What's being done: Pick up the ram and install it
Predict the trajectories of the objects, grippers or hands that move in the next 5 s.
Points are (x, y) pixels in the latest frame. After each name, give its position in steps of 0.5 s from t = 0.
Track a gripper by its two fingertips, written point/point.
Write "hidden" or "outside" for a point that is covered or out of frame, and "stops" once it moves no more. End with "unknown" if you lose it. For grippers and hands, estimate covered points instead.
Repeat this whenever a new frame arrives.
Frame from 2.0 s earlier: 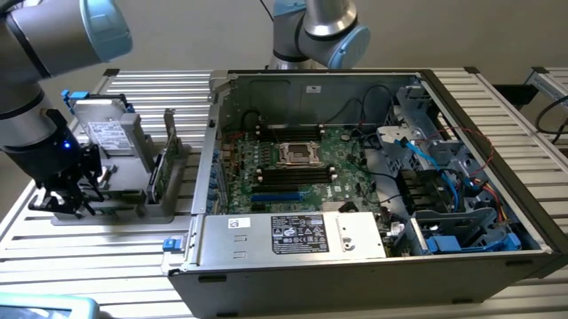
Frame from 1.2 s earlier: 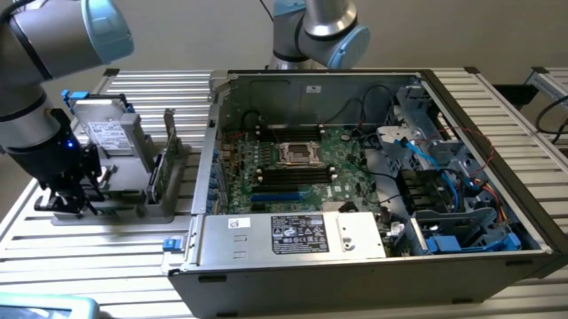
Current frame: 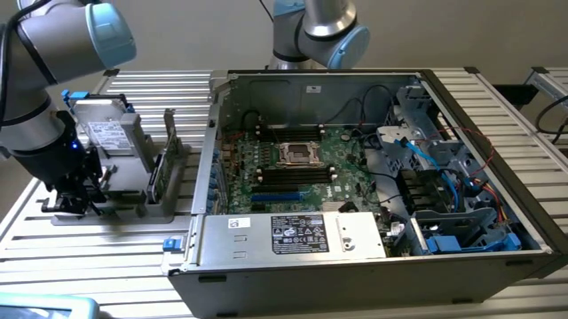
gripper: (100, 202)/(94, 214) (98, 205)/(95, 212) (94, 207)/(93, 209) (85, 203)/(84, 205) (78, 199)/(76, 201) (77, 199)/(76, 201) (77, 198)/(74, 202) (78, 195)/(73, 205) (82, 196)/(77, 205) (85, 197)/(80, 207) (87, 199)/(82, 209)

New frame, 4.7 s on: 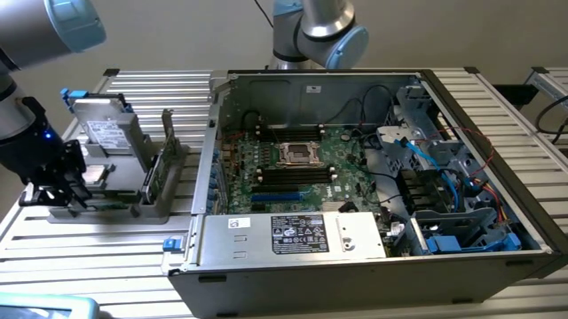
green RAM stick: (93, 207) (93, 207) (93, 207) (93, 207) (86, 203) (79, 199) (71, 195) (64, 191) (54, 185) (45, 179) (41, 172)
gripper: (86, 198)/(81, 208) (88, 200)/(84, 209) (90, 201)/(86, 210) (90, 202)/(86, 211) (87, 206)/(86, 208) (81, 203)/(80, 206) (71, 197)/(69, 199) (61, 190)/(59, 193) (50, 184)/(49, 186) (41, 177)/(40, 180) (31, 171)/(29, 173)

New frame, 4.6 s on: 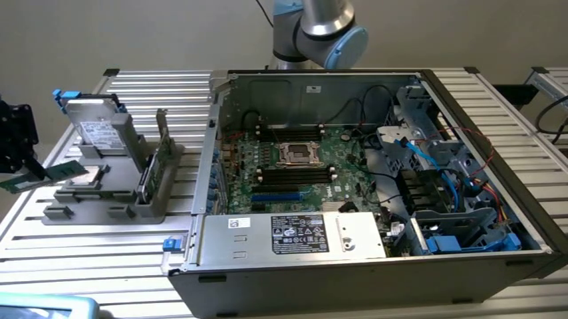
green RAM stick: (43, 177) (41, 170) (39, 163) (38, 156) (36, 149) (39, 142) (43, 136) (46, 129) (52, 121) (60, 113) (74, 106)
gripper: (39, 176)/(37, 178) (29, 169)/(27, 172) (27, 163)/(24, 165) (25, 156)/(23, 158) (27, 149)/(24, 152) (29, 142)/(27, 145) (34, 135)/(32, 138) (39, 128)/(37, 131) (47, 120)/(45, 123) (56, 112)/(54, 115) (67, 104)/(65, 107)

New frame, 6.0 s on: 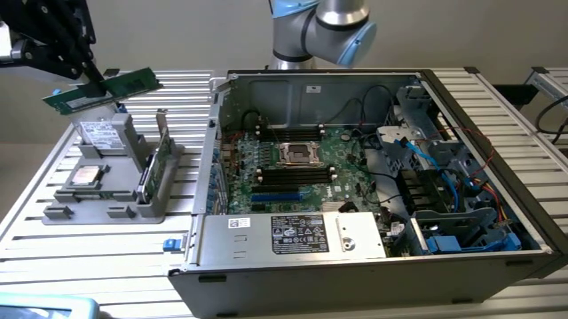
green RAM stick: (102, 91) (120, 88) (134, 87) (130, 88) (126, 90) (127, 92) (130, 94) (130, 96) (133, 97) (139, 97) (158, 97)
gripper: (100, 91)/(99, 94) (121, 87)/(120, 90) (130, 87)/(129, 90) (126, 88)/(125, 91) (123, 90)/(122, 93) (124, 91)/(123, 94) (128, 93)/(127, 97) (126, 95)/(125, 99) (126, 96)/(125, 99) (137, 96)/(135, 99) (157, 97)/(156, 100)

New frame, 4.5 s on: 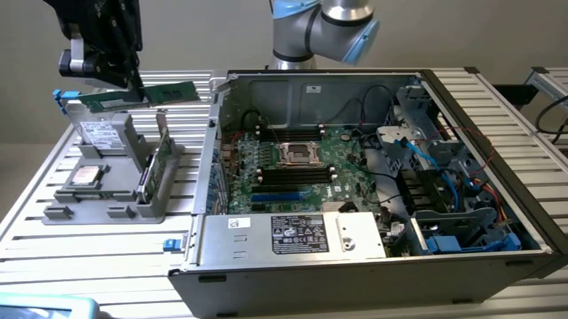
green RAM stick: (139, 97) (158, 97) (178, 98) (198, 99) (219, 99) (239, 100) (258, 100) (276, 100) (282, 101) (289, 102) (296, 103)
gripper: (137, 96)/(135, 99) (157, 97)/(156, 100) (177, 97)/(176, 101) (197, 98)/(196, 101) (217, 98)/(216, 101) (237, 98)/(236, 101) (256, 98)/(256, 101) (275, 99)/(275, 103) (290, 102)/(290, 105) stops

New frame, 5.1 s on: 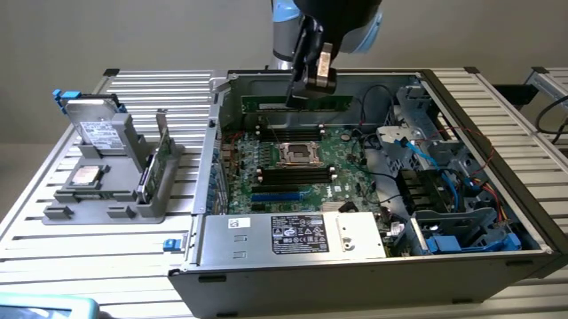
green RAM stick: (297, 104) (308, 107) (316, 109) (316, 112) (316, 114) (316, 117) (309, 118) (304, 121) (304, 125) (308, 129) (312, 132)
gripper: (294, 102)/(294, 105) (303, 105)/(303, 108) (316, 109)/(316, 112) (324, 113)/(324, 116) (321, 115)/(321, 118) (313, 116)/(313, 118) (304, 116)/(304, 118) (301, 119)/(301, 122) (301, 123)/(301, 126) (307, 128)/(307, 130) (311, 131)/(311, 134)

